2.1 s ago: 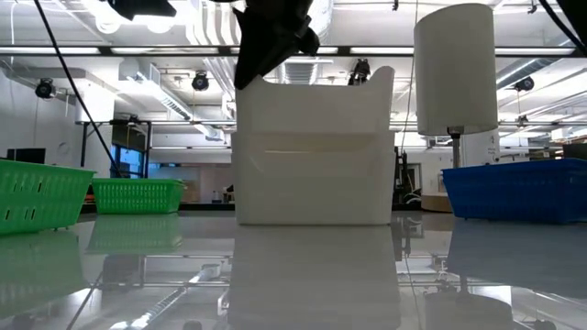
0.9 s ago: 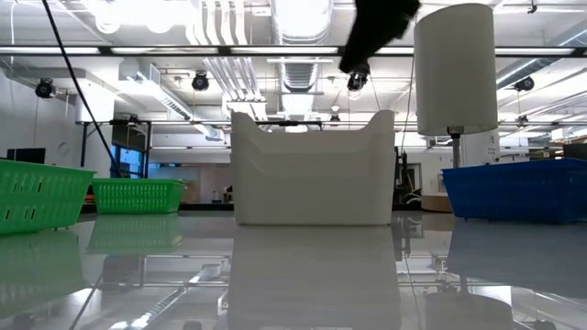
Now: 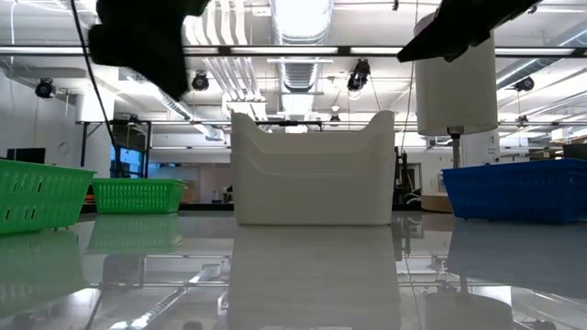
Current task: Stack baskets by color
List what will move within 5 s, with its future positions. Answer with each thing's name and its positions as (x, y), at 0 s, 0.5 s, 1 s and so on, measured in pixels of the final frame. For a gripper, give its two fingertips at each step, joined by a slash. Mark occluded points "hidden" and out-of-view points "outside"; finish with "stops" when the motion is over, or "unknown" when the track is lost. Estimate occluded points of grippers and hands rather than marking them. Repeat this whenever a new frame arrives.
green plastic basket: (39, 196) (36, 196) (22, 194) (15, 197) (18, 197) (18, 197) (31, 189) (92, 147) (153, 106) (158, 129) (143, 162)
robot's left gripper: (178, 96)/(185, 88) (41, 123)/(56, 120) (24, 200)/(35, 202) (38, 156)/(38, 156) (150, 86)/(150, 86) (81, 112)/(81, 112) outside outside (136, 83)/(136, 83) (156, 126)/(156, 126) (143, 158)/(143, 158)
robot's right gripper: (399, 57)/(399, 57) (398, 41)/(398, 41) (407, 59)/(407, 59) (407, 58)/(407, 58) (407, 58)/(407, 58) (413, 73)/(413, 73) (417, 84)/(417, 84) stops

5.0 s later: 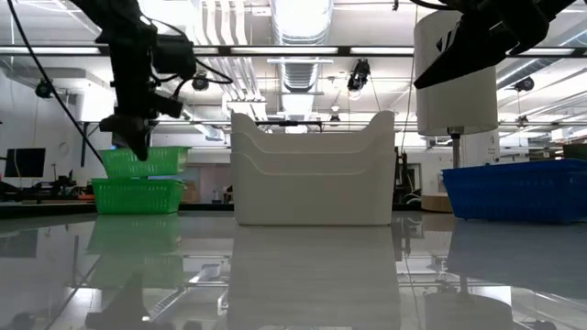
green plastic basket: (143, 162) (145, 164) (140, 187) (138, 192) stops
robot's left gripper: (143, 158)/(143, 158) (144, 160)/(144, 160) (148, 158)/(145, 162) (175, 142)/(175, 142) (208, 49)/(200, 40) (170, 55)/(165, 52) (155, 71)/(153, 70) (141, 74)/(139, 73) (136, 79)/(134, 78) stops
robot's right gripper: (417, 84)/(417, 84) (417, 84)/(417, 84) (418, 85)/(418, 85) (420, 92)/(420, 92) (426, 84)/(426, 84) (454, 63)/(454, 63) (469, 49)/(469, 49) (476, 55)/(476, 55) (474, 85)/(474, 85) stops

